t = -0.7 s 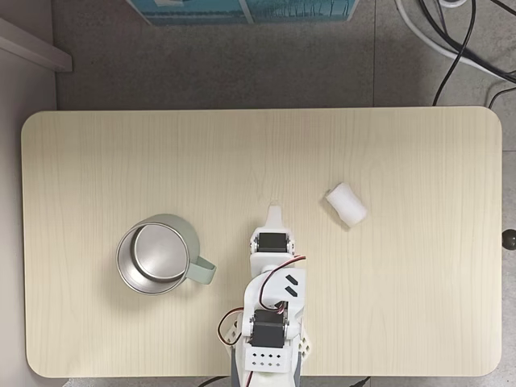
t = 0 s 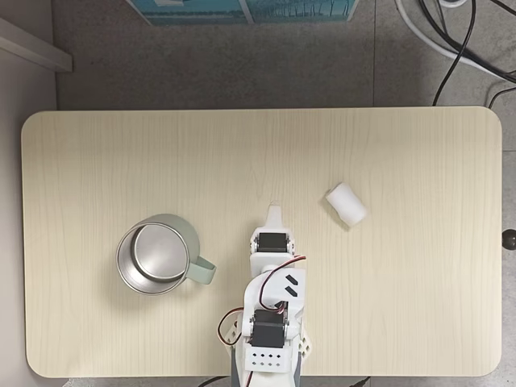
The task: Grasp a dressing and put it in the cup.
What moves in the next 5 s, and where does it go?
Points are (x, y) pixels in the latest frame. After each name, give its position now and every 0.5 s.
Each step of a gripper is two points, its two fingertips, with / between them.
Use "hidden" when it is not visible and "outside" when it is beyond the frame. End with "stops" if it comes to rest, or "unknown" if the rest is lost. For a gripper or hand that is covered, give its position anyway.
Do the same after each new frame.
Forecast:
white gauze roll: (346, 204) (346, 204) (346, 204) (346, 204) (346, 204) (346, 204) (346, 204) (345, 206) (345, 207) (347, 209) (326, 206)
white robot gripper: (275, 205)/(275, 202) (275, 206)/(275, 205) (275, 207)/(275, 209) (302, 197)/(298, 208) (337, 184)/(326, 205) (364, 175)/(347, 205) (360, 181)/(339, 214) (356, 192)/(338, 214) (353, 199)/(338, 215) (356, 200)/(341, 217) (333, 197)/(320, 214)

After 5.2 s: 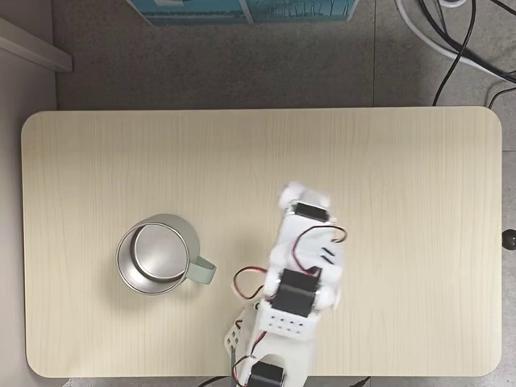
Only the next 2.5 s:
white gauze roll: (302, 201) (207, 229) (170, 249) (160, 252) (163, 249) (166, 248)
white robot gripper: (308, 192)/(297, 210) (198, 223)/(213, 235) (160, 244)/(180, 254) (149, 246)/(169, 257) (129, 256)/(166, 259) (121, 262)/(167, 263)

